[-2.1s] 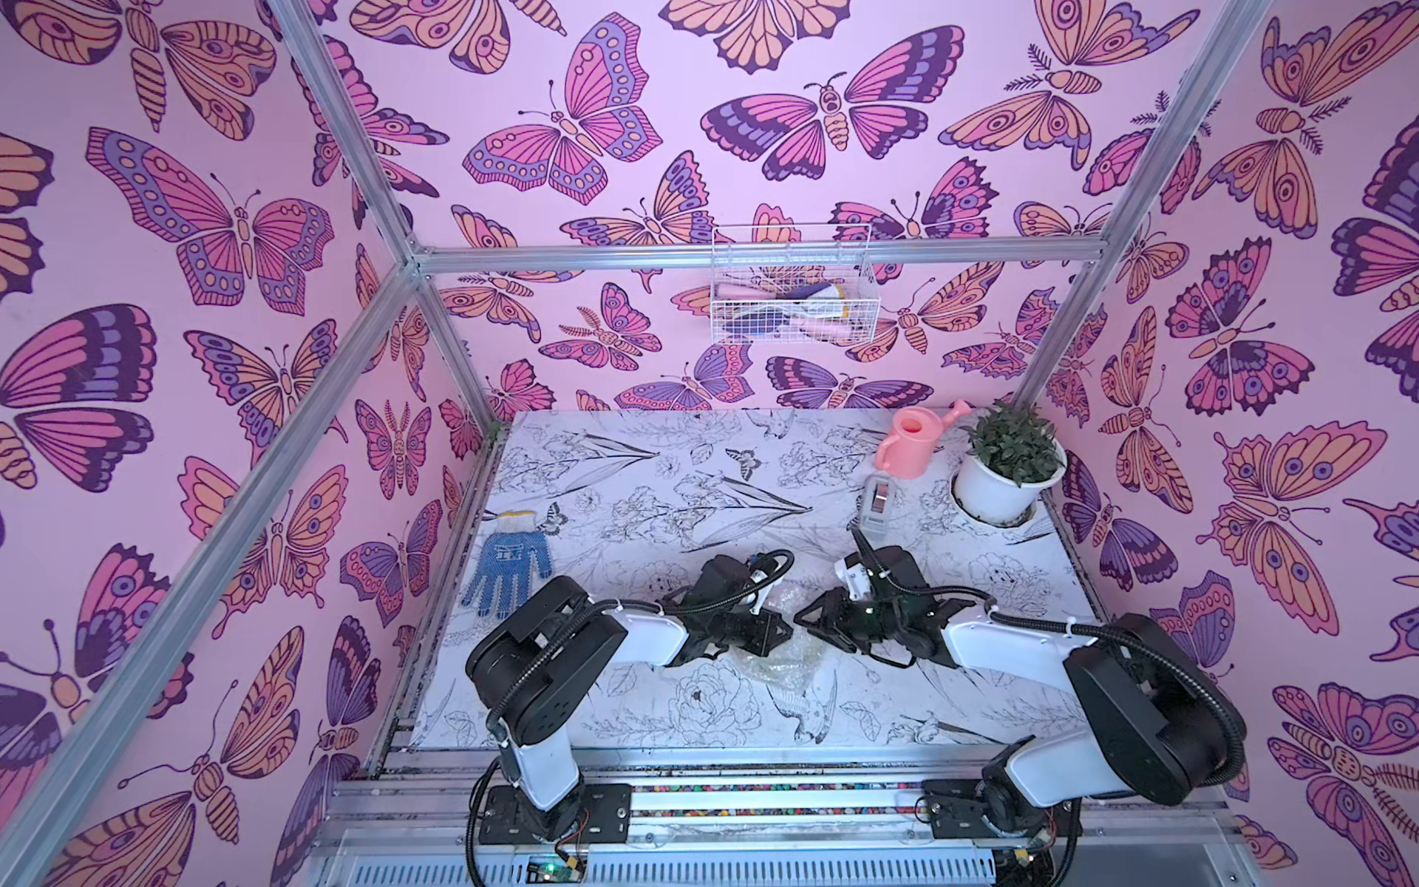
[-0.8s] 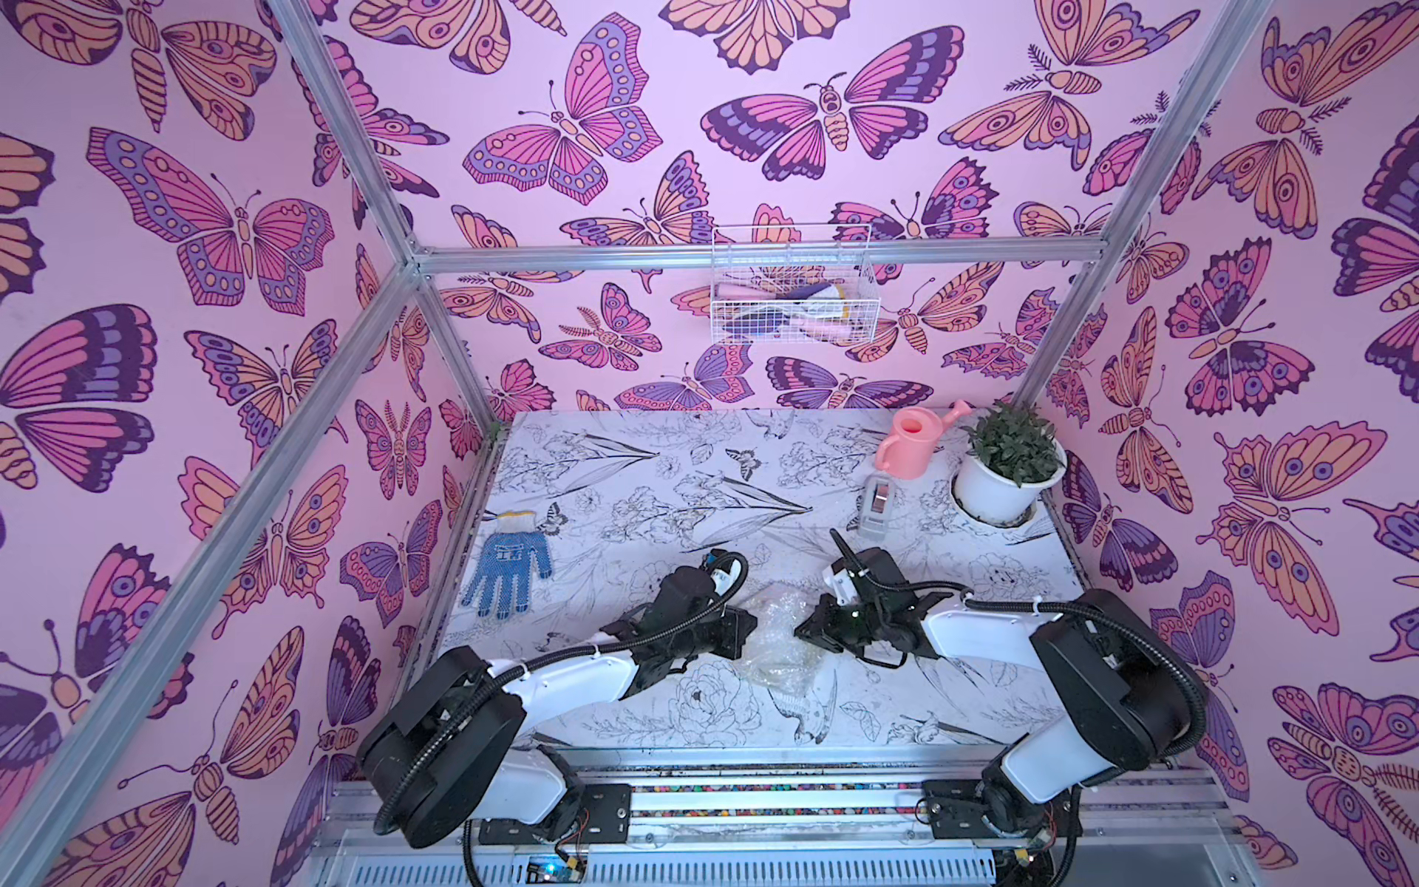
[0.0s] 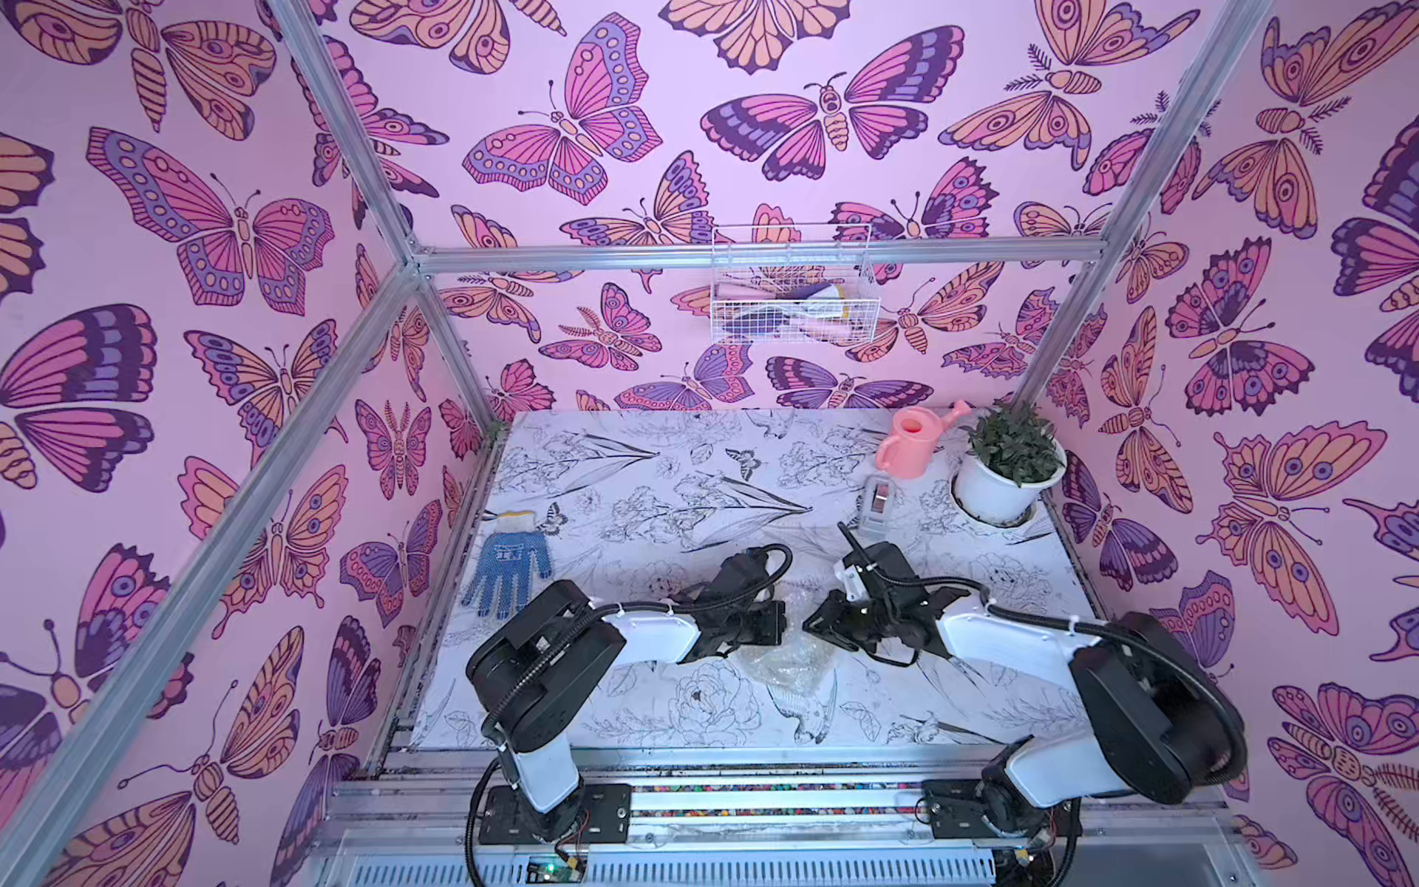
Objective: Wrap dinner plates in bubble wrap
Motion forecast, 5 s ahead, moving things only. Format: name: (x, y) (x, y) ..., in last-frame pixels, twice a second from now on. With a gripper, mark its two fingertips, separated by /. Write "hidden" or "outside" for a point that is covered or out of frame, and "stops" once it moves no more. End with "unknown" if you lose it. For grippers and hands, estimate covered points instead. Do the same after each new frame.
plate wrapped in bubble wrap: (783, 634) (783, 634) (772, 630) (750, 621) stops
robot's left gripper: (785, 625)/(786, 625) (786, 625)/(787, 625) (762, 612)/(765, 613) (738, 631)/(738, 631) stops
robot's right gripper: (803, 626)/(811, 631) (790, 630)/(791, 630) (773, 627)/(773, 627) (740, 615)/(740, 615) (741, 615)/(741, 615) (747, 609)/(752, 612) (841, 530)/(851, 538) (879, 503)/(884, 511) (880, 511)/(885, 519) (876, 508)/(879, 516) (873, 507)/(874, 512)

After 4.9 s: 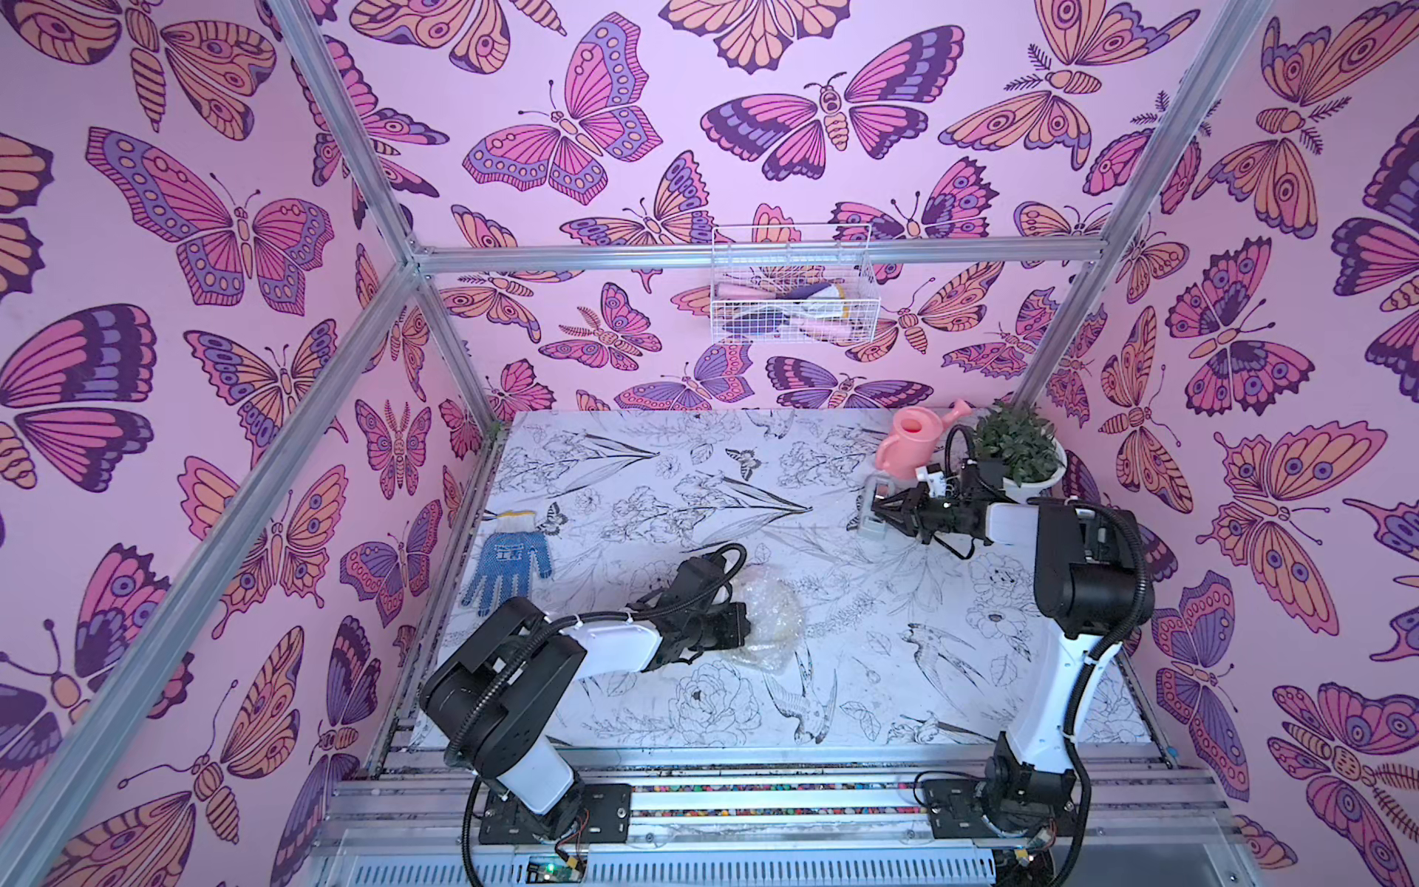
robot's right gripper: (872, 506)/(875, 512) (875, 509)/(875, 509) (872, 529)/(872, 529) (865, 580)/(865, 580) (850, 606)/(854, 616) (876, 545)/(881, 555) (874, 528)/(878, 541) (870, 528)/(872, 538) (867, 528)/(867, 532) (872, 535)/(872, 536) (877, 549)/(878, 549)

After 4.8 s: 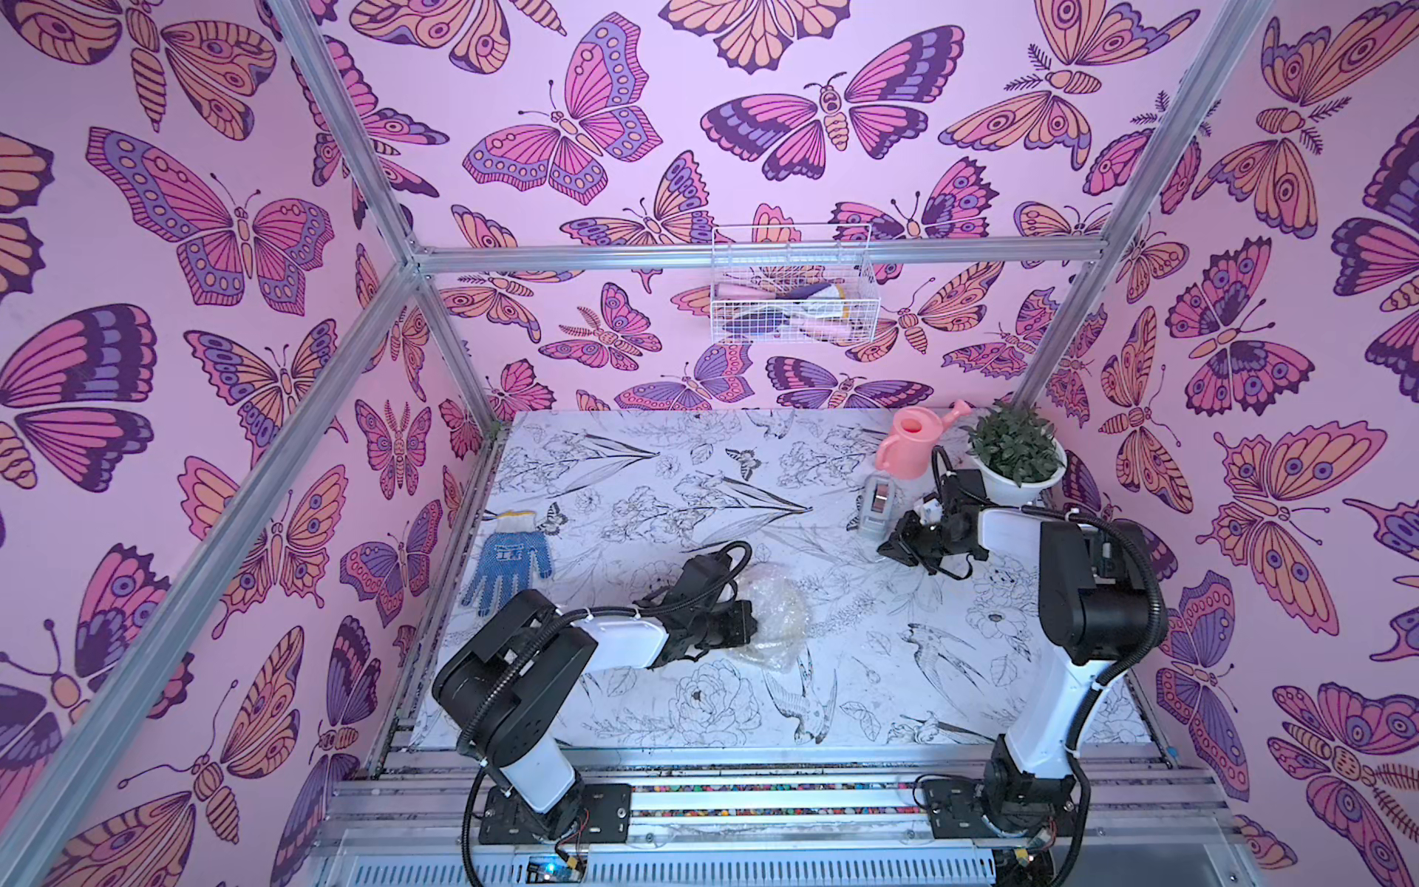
robot's right gripper: (879, 550)/(879, 550) (870, 515)/(870, 515) (840, 599)/(840, 599) (798, 683)/(798, 683) (764, 671)/(764, 671) (757, 624)/(758, 624) (755, 595)/(756, 595) (755, 583)/(756, 583) (759, 579)/(759, 579) (768, 587)/(780, 584) (778, 592)/(800, 582)

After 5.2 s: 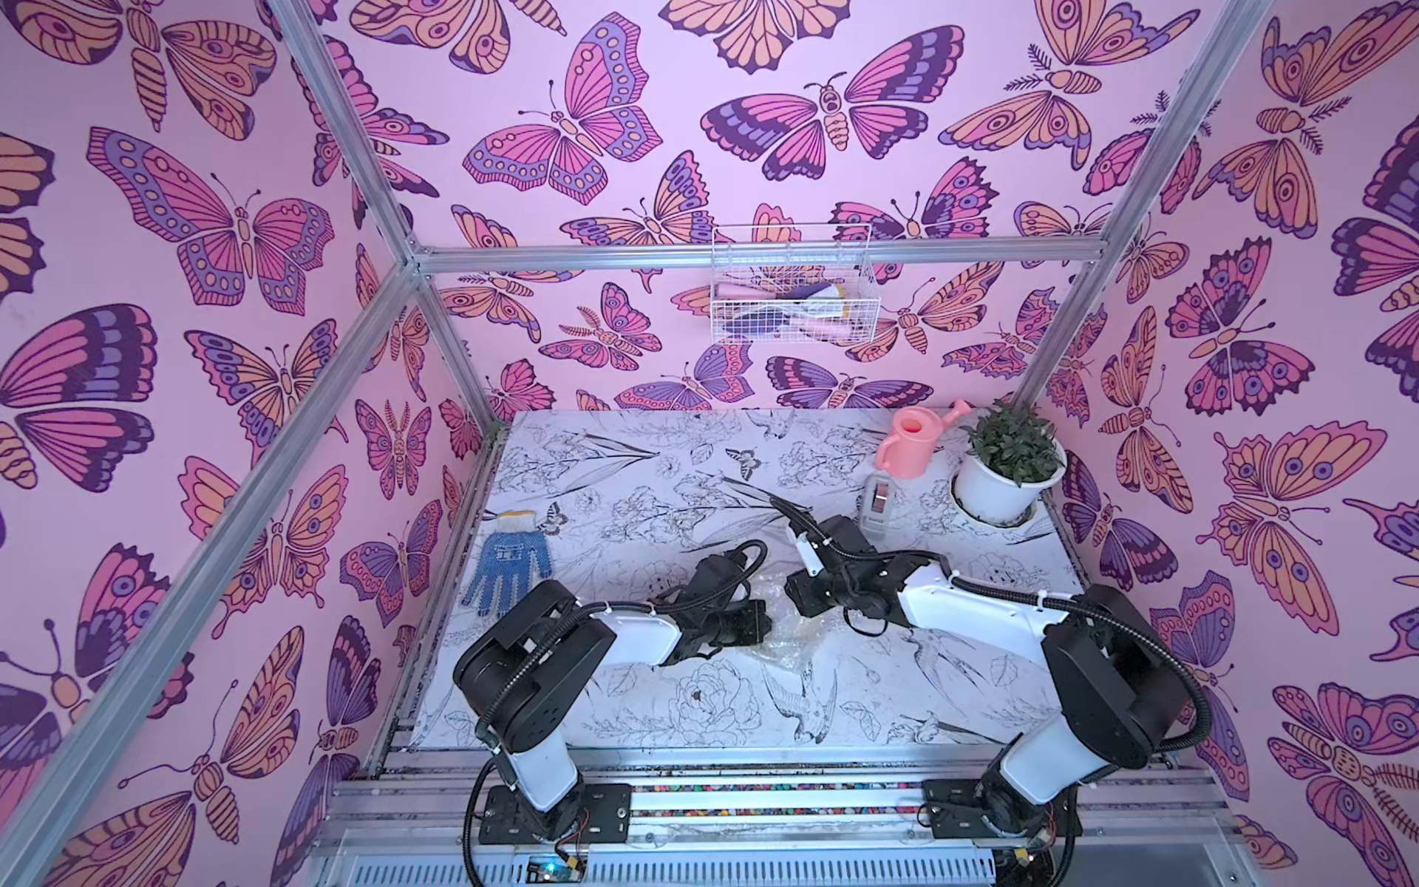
robot's right gripper: (786, 590)/(809, 579) (760, 588)/(763, 587) (771, 618)/(771, 618) (774, 631)/(774, 631) (783, 647)/(783, 647) (771, 617)/(772, 617) (773, 615)/(773, 615) (773, 614)/(773, 615) (773, 614)/(773, 614) (769, 619)/(769, 619) (766, 626)/(767, 626)

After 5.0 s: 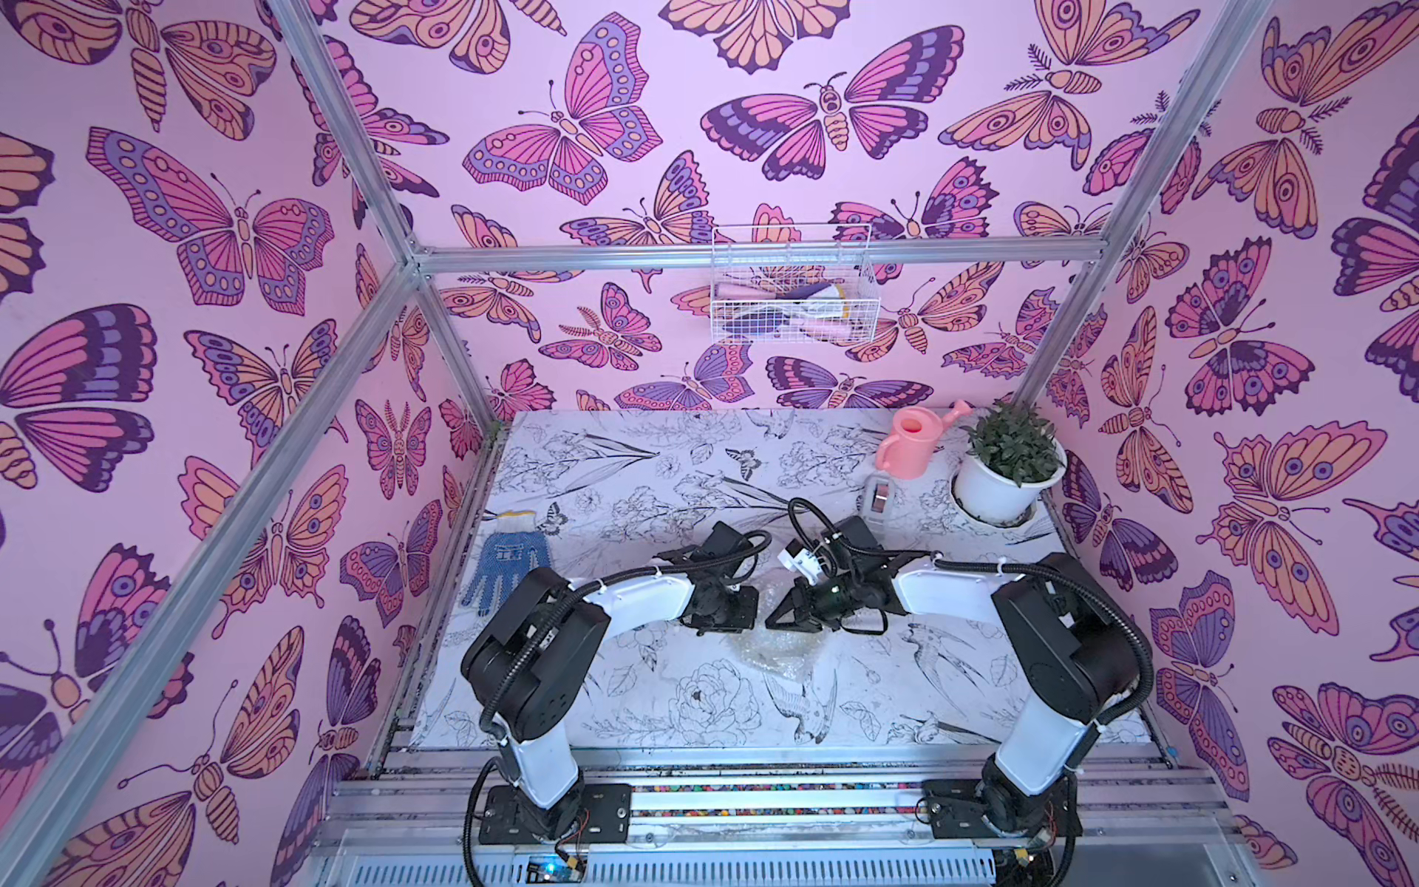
robot's left gripper: (748, 622)/(748, 622) (748, 622)/(749, 622) (748, 622)/(749, 622) (748, 622)/(749, 622) (756, 595)/(757, 595) (654, 551)/(698, 549) (531, 581)/(586, 571) (505, 564)/(559, 544) (504, 563)/(558, 542) (507, 562)/(560, 542) (558, 543)/(611, 542)
robot's right gripper: (766, 626)/(767, 626) (764, 652)/(764, 652) (771, 657)/(771, 657) (765, 633)/(766, 633) (770, 657)/(771, 657) (858, 550)/(893, 558) (946, 566)/(999, 581) (932, 542)/(984, 550) (927, 534)/(979, 540) stops

